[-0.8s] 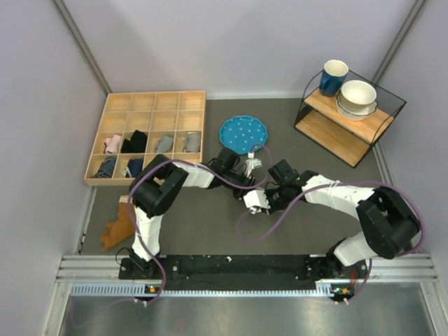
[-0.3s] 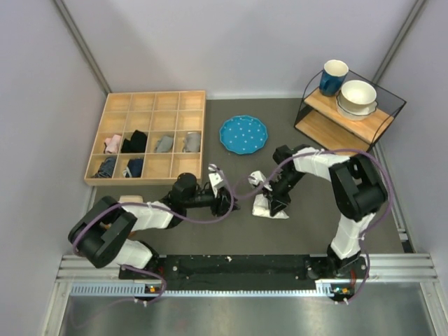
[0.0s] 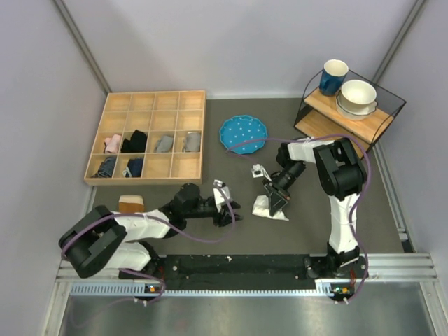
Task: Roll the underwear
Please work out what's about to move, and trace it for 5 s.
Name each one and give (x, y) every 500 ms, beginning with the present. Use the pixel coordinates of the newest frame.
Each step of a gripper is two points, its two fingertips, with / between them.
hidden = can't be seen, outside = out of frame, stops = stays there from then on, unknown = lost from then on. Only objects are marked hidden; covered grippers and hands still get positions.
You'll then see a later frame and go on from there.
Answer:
robot's left gripper: (241, 207)/(244, 217) (262, 211)/(262, 225) (262, 213)/(262, 216) (259, 209)/(259, 209) (260, 207)/(261, 207) (260, 205)/(261, 206) (251, 185)/(255, 191) (256, 195)/(259, 200) (262, 200)/(264, 206) (265, 202)/(267, 207) (266, 204)/(269, 211)
robot's right gripper: (271, 215)/(270, 214) (272, 216)/(271, 215) (273, 216)/(272, 214) (287, 194)/(287, 186) (275, 220)/(270, 206) (270, 210)/(267, 202) (272, 209)/(271, 206) (272, 211)/(272, 209) stops

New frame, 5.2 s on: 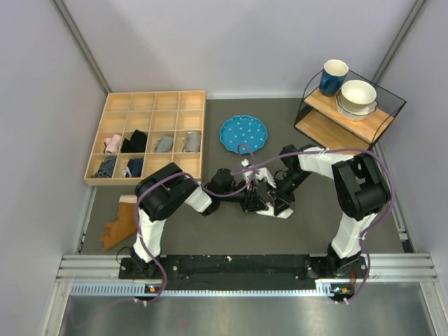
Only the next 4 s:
white underwear: (274, 210) (274, 212) (265, 222) (249, 202) (190, 158) (162, 168) stops
robot's left gripper: (267, 206)/(268, 209) (266, 208)/(266, 208) (259, 216)/(259, 216) (245, 197)/(245, 197) (175, 158)/(175, 158) (152, 172)/(152, 172) (157, 170)/(157, 170) (144, 166)/(156, 163) (149, 156)/(169, 156)
robot's right gripper: (274, 214)/(274, 212) (278, 215)/(278, 206) (280, 199)/(281, 188) (280, 197)/(281, 185) (284, 192)/(285, 180) (283, 193)/(285, 181) (283, 193)/(285, 181) (284, 194)/(285, 181) (283, 187)/(287, 173)

